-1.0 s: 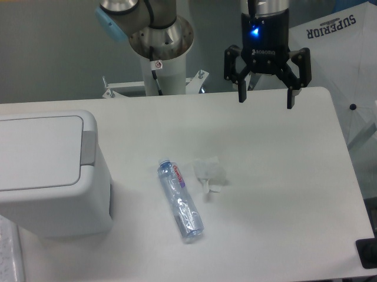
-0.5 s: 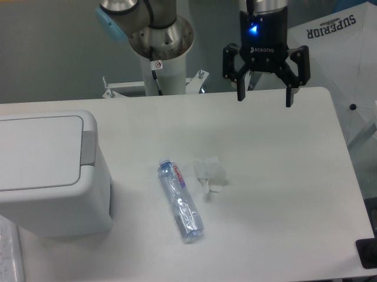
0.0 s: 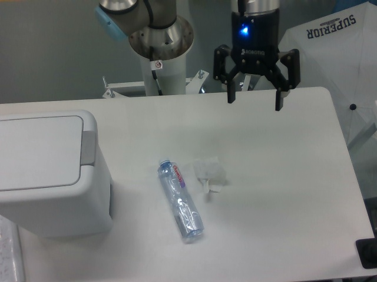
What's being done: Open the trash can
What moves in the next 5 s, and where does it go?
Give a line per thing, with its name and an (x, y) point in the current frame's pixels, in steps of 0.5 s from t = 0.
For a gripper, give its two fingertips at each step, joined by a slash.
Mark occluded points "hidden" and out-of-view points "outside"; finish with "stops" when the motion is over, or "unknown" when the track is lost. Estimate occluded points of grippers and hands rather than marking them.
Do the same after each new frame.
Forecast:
gripper: (280, 108)/(236, 101) (248, 115)/(203, 109) (186, 131)/(140, 125) (144, 140)/(96, 137) (136, 144)/(91, 141) (138, 148)/(93, 145) (139, 151)/(95, 148) (140, 153)/(96, 151) stops

